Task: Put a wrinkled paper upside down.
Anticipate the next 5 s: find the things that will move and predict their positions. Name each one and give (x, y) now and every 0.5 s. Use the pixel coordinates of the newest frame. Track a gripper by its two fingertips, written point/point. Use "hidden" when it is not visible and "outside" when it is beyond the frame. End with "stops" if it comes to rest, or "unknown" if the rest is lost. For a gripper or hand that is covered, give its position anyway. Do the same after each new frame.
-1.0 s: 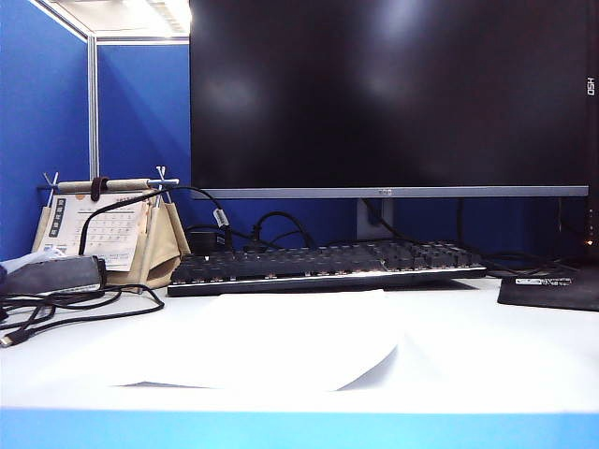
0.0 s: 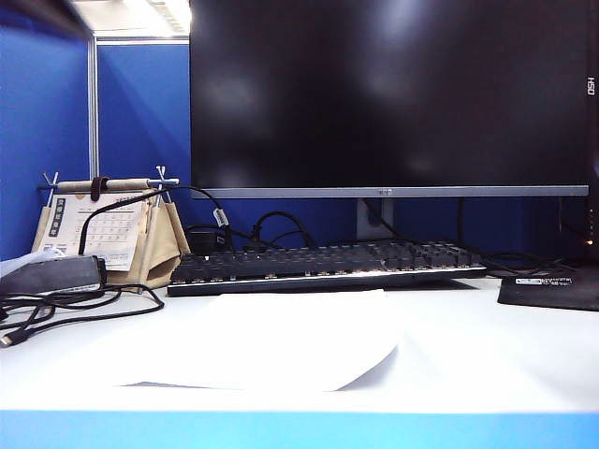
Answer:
wrinkled white paper: (267, 337) (267, 337) (267, 337) (267, 337) (267, 337) (267, 337) (267, 337) (280, 325) (347, 262) (487, 145) (475, 153)
left gripper: (87, 38)/(81, 37) (112, 87)/(103, 90) (120, 87)/(111, 92) (124, 80)/(115, 87) (127, 76)/(118, 85) (123, 81)/(115, 89) (123, 81)/(114, 90) (116, 89)/(107, 97) (113, 93)/(104, 101) stops
right gripper: outside (449, 48)/(462, 55) (405, 120)/(438, 148) (381, 198)/(430, 242) (388, 266)/(442, 316) (370, 304)/(419, 354) (367, 318)/(404, 360) (380, 302)/(394, 315) (452, 212)/(457, 214) (565, 69)/(571, 71) (579, 20)/(584, 19)

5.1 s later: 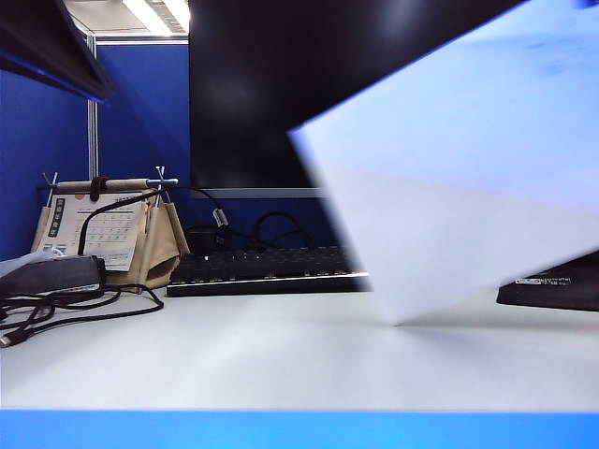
wrinkled white paper: (473, 154) (398, 186) (364, 260) (323, 314) (396, 325) (421, 329) (407, 344) stops
left gripper: (111, 94)/(102, 103) (95, 105)/(85, 114) (100, 98)/(89, 106) (103, 94)/(93, 102) (105, 90)/(96, 99) (113, 82)/(104, 91) (98, 70)/(89, 76) (59, 60)/(51, 65) (11, 70)/(5, 80) outside outside
right gripper: (582, 7)/(588, 7) (476, 74)/(483, 71) (438, 184)/(445, 180) (411, 275)/(418, 269) (429, 307)/(437, 301) (377, 295)/(401, 291) (346, 205)/(384, 212) (419, 100)/(453, 112) (563, 101)/(591, 101) outside outside

